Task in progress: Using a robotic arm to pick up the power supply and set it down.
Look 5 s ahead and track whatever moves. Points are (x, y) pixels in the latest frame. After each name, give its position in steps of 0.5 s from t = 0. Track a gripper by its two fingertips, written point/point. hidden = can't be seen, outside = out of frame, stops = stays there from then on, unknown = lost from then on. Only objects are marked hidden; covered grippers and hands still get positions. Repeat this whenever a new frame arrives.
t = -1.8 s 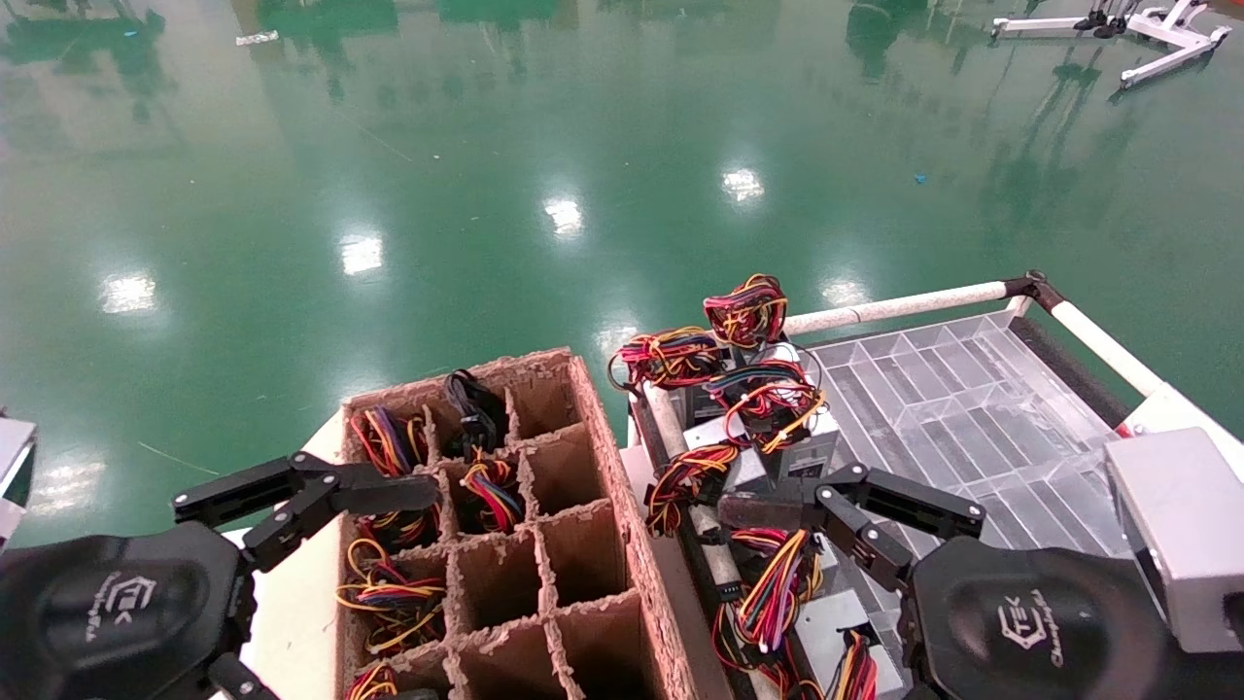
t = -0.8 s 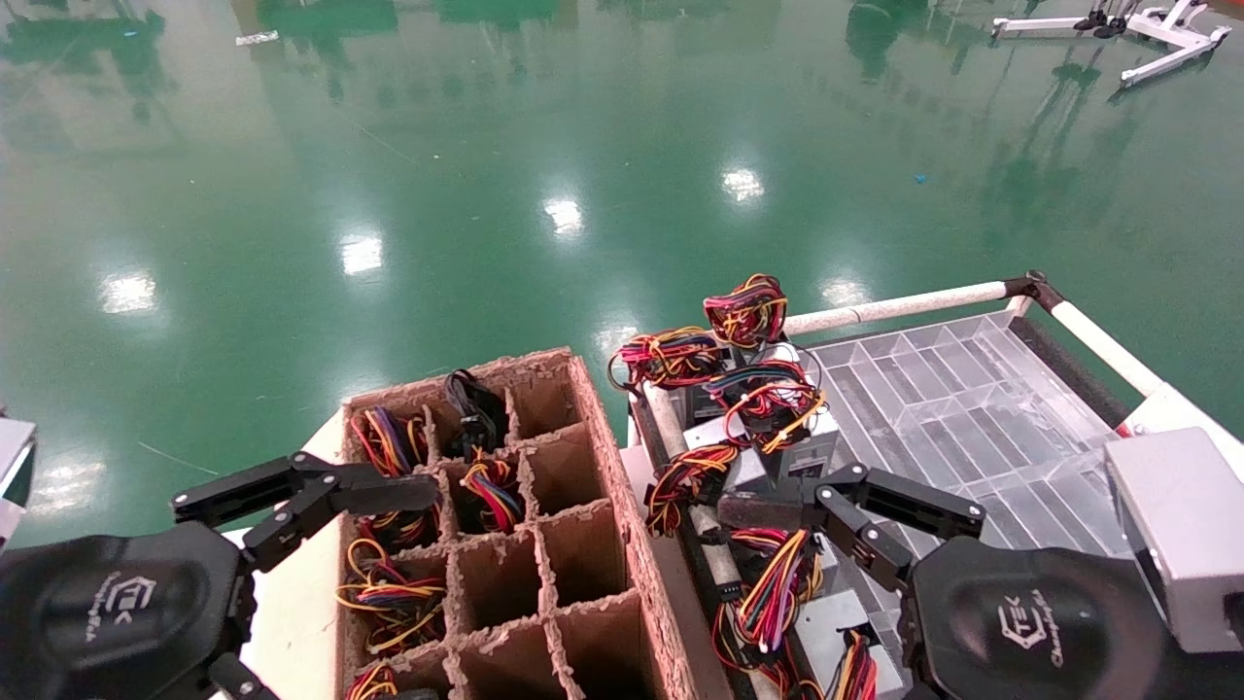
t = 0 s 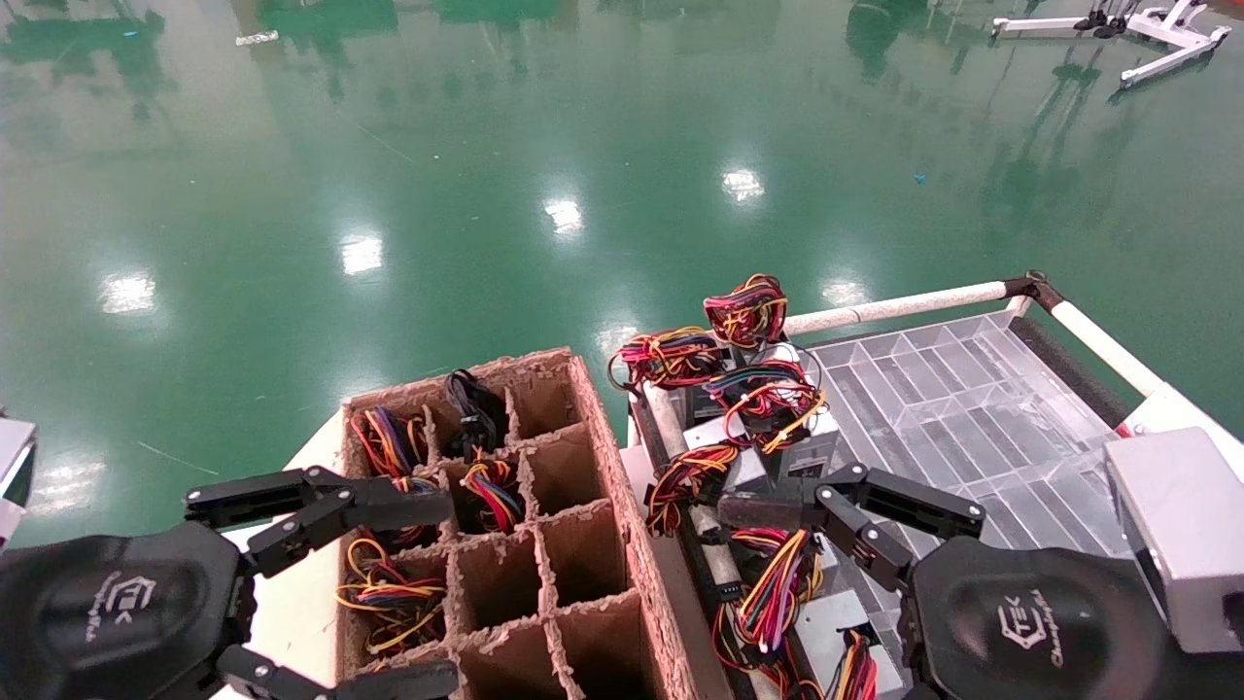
grey power supply with coloured cables: (494, 517) (494, 517) (494, 517) (494, 517) (494, 517) (494, 517) (494, 517) (494, 517) (493, 514) (485, 461) (598, 435)
robot's left gripper: (443, 673)/(443, 495) (463, 625)/(461, 525) (471, 585)/(470, 557) (471, 576)/(471, 566) (471, 583)/(470, 559) (465, 619)/(463, 530) (444, 671)/(444, 497) (431, 693)/(433, 485) stops
robot's right gripper: outside/(734, 556) outside/(732, 542) (659, 596)/(685, 486) (538, 557)/(570, 466) (478, 539)/(513, 460) (475, 531)/(502, 472) (474, 529)/(488, 500) (471, 528)/(481, 507) (472, 520)/(478, 510) (466, 430)/(469, 426) (576, 226)/(580, 222)

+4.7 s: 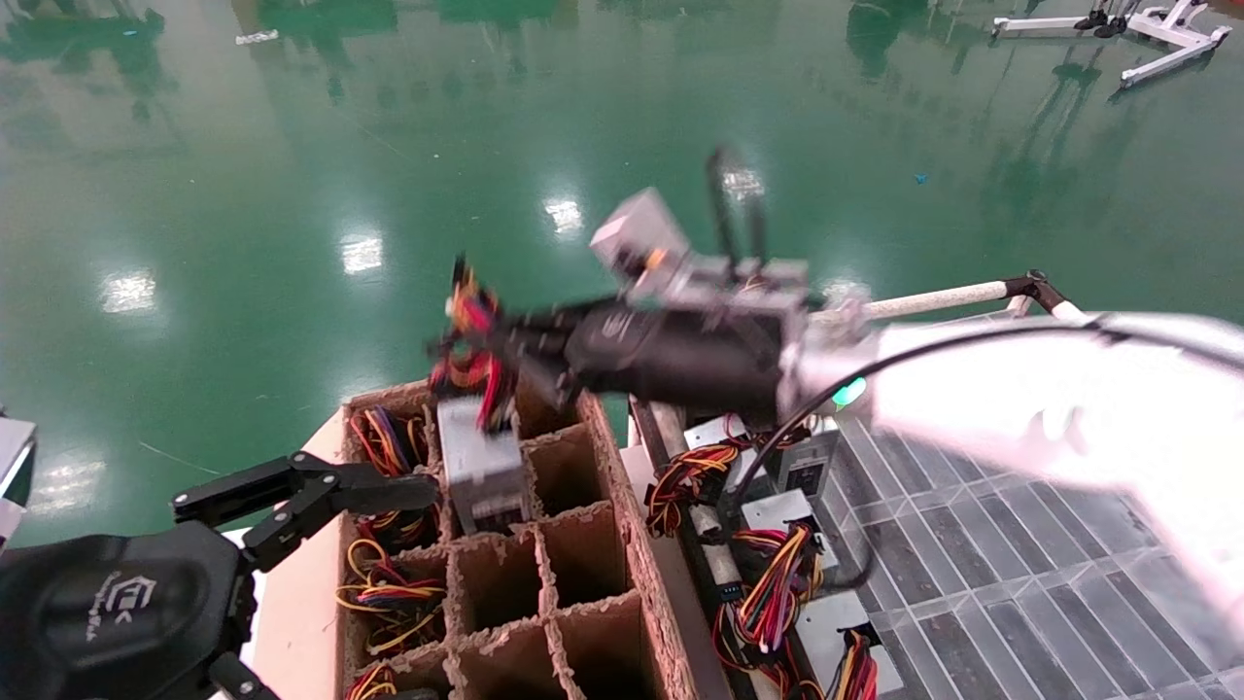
grey power supply with coloured cables: (480, 428) (676, 439) (872, 450) (949, 460) (849, 467) (838, 488) (825, 472) (842, 493) (852, 506) stops
robot's right gripper: (482, 351)/(485, 346) (691, 169)/(694, 165) (968, 231)/(971, 227) (943, 361)/(946, 357) (870, 390)/(872, 387) (866, 408)/(868, 406) (845, 395)/(847, 393) (865, 418)/(868, 416) (893, 441)/(896, 439) (907, 429)/(916, 424) (915, 422)/(938, 401)

